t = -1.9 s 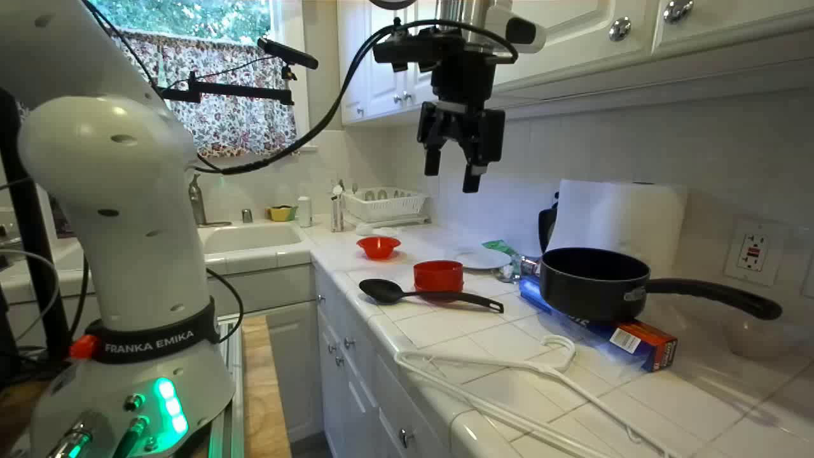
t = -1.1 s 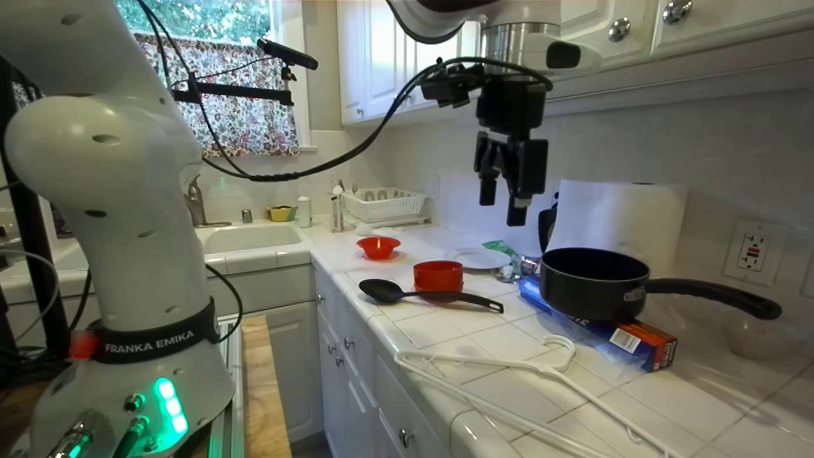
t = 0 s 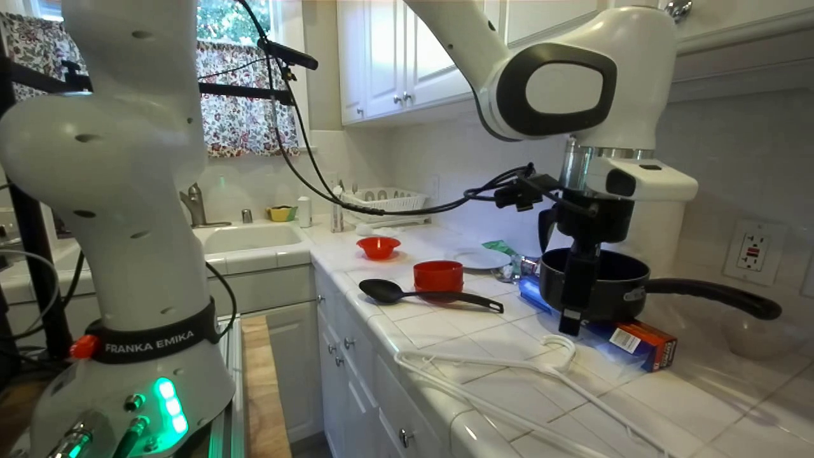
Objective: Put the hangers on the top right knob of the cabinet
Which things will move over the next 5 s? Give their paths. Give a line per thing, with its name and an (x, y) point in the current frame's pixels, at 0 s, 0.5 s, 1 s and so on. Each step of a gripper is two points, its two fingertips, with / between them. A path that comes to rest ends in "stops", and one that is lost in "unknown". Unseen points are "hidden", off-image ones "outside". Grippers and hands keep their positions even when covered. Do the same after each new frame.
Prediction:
white plastic hangers: (542, 398) (542, 398) (542, 398) (542, 398) (542, 398) (543, 398) (547, 396) (554, 401) (557, 405) (557, 395) (566, 363)
gripper: (569, 332)/(575, 304) (575, 367)/(584, 337) (584, 389)/(592, 358) (587, 395)/(598, 366) (583, 397)/(597, 370) (582, 405)/(596, 377) (587, 404)/(595, 387) (594, 397)/(595, 394) (594, 397)/(595, 394) (589, 385)/(591, 382) (597, 353)/(599, 350)

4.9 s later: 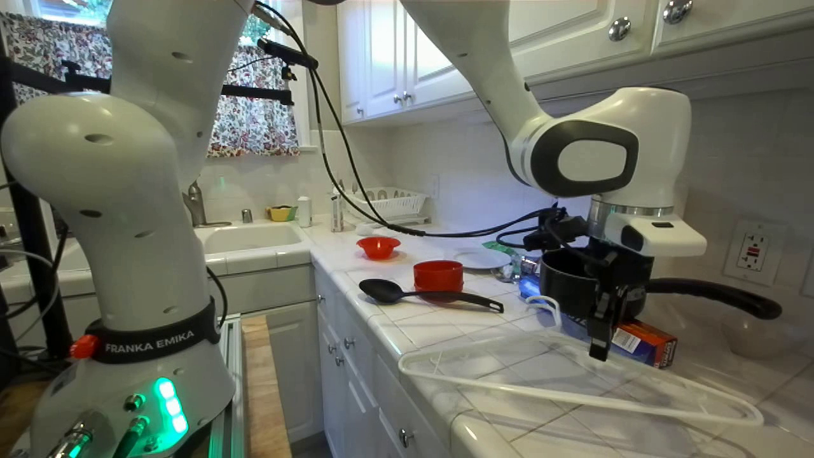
white plastic hangers: (566, 366) (566, 338) (568, 302) (582, 261) (599, 217) (617, 173) (619, 137) (619, 100) (622, 65) (634, 41) (648, 38)
gripper: (597, 358)/(599, 355) (591, 329)/(592, 326) (590, 292)/(592, 290) (598, 249)/(600, 246) (612, 205)/(613, 201) (632, 150)/(634, 146) (639, 113)/(640, 109) (652, 67)/(654, 62) (669, 22)/(671, 17) outside outside

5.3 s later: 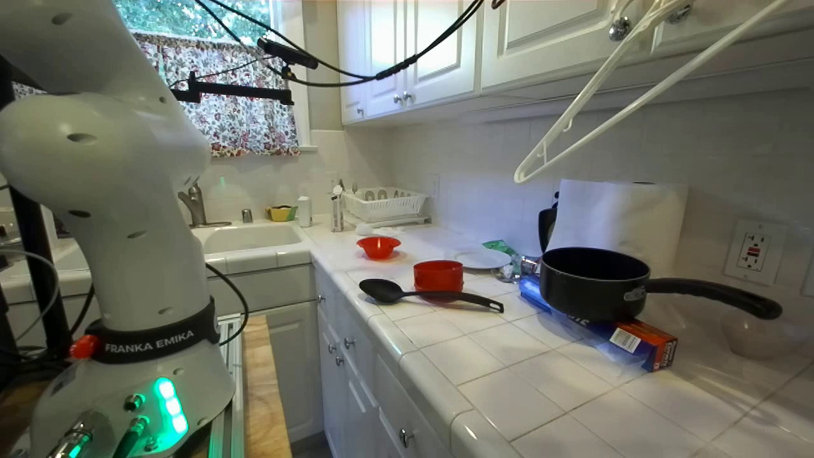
white plastic hangers: (660, 45) (666, 50) (671, 59) (676, 72) (681, 84) (686, 97) (687, 106) (684, 111) (679, 120) (674, 130) (670, 140)
gripper: outside outside (712, 14)/(714, 8) (716, 20)/(718, 14) (716, 34)/(718, 28) (716, 49)/(718, 44) (716, 58)/(719, 53) (708, 67)/(712, 62) (702, 74)/(706, 68) (689, 96)/(714, 64) (662, 109)/(705, 64)

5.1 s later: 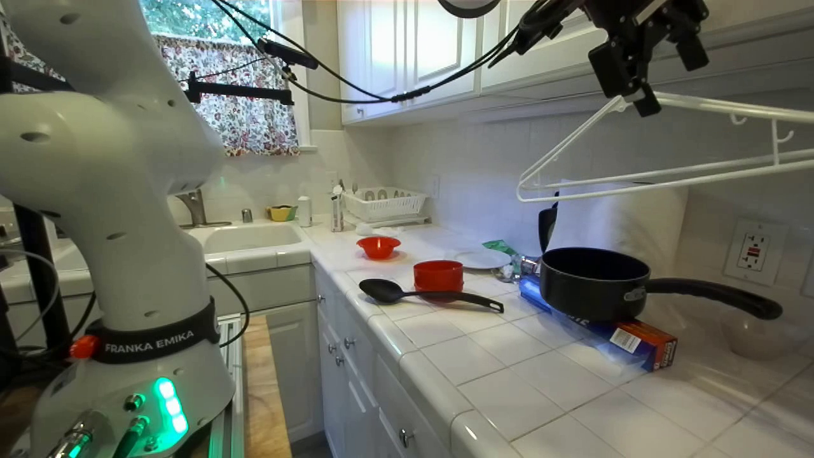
white plastic hangers: (669, 141) (650, 143) (632, 146) (614, 148) (612, 148) (626, 146) (655, 143) (619, 147) (636, 145) (654, 143) (666, 141)
gripper: (655, 112)/(699, 69) (618, 114)/(667, 77) (576, 112)/(616, 90) (567, 106)/(595, 95) (568, 96)/(572, 99) (591, 75)/(561, 93) (580, 50)/(537, 75) (580, 42)/(533, 70) (587, 34)/(539, 64) (601, 16)/(550, 49) (602, 15)/(550, 49)

